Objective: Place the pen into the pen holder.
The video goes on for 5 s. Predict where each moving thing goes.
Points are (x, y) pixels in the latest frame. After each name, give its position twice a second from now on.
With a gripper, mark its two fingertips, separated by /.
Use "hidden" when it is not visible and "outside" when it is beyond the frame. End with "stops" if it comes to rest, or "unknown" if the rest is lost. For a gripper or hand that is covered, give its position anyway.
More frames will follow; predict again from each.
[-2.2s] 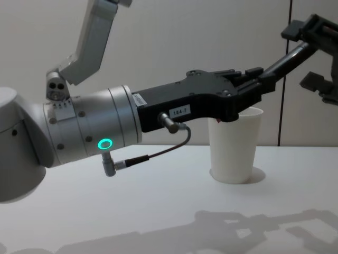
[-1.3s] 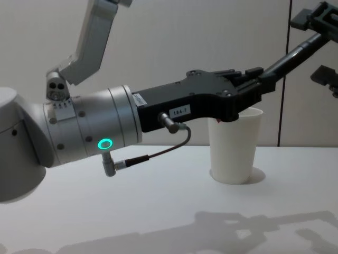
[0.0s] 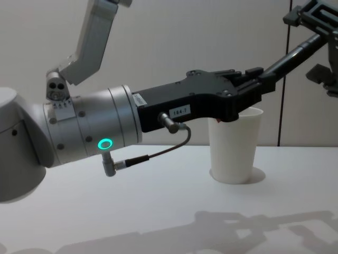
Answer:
black marker with red ends: (274, 75) (274, 75) (274, 74) (273, 72) (272, 71) (273, 70) (274, 66) (288, 54) (294, 40) (290, 29) (282, 33)
left gripper: (260, 72)/(272, 81) (260, 72)/(272, 81) (260, 72)/(272, 81) (259, 72)/(273, 81) (256, 72)/(278, 84) (249, 70)/(288, 89) (246, 70)/(290, 90) stops
right gripper: (287, 19)/(311, 75) (286, 26)/(305, 69) (289, 35)/(300, 61) (292, 41)/(299, 54) (292, 41)/(299, 54) (292, 40)/(299, 54) (293, 37)/(301, 50) (306, 25)/(314, 37) (313, 9)/(322, 18) (308, 0)/(317, 4) (297, 5)/(306, 9)

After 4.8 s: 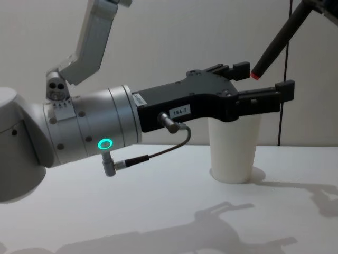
black marker with red ends: (288, 29) (274, 39) (259, 48) (252, 62) (249, 69) (246, 92) (242, 115) (240, 133) stops
left gripper: (246, 70)/(290, 90) (246, 70)/(290, 90) (246, 70)/(290, 90) (246, 70)/(290, 90) (246, 70)/(290, 90) (246, 70)/(290, 90) (246, 70)/(290, 90) (246, 70)/(290, 90) (244, 70)/(289, 90) (233, 74)/(278, 94) (199, 86)/(247, 105)
right gripper: (305, 0)/(315, 4) (285, 11)/(292, 16) (265, 23)/(269, 29) (254, 39)/(257, 44) (248, 48)/(252, 55) (240, 51)/(247, 66) (231, 54)/(242, 77) (231, 51)/(246, 78) (261, 33)/(283, 47) (272, 46)/(297, 61) (283, 91)/(317, 105)

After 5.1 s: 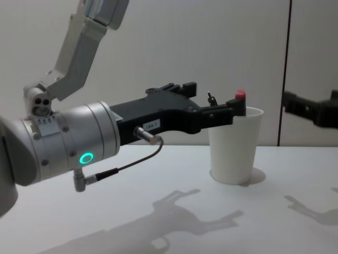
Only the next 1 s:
left gripper: (193, 89)/(241, 107) (158, 97)/(202, 114) (120, 102)/(165, 119)
right gripper: (285, 100)/(321, 114) (292, 120)/(331, 136) (292, 120)/(331, 136)

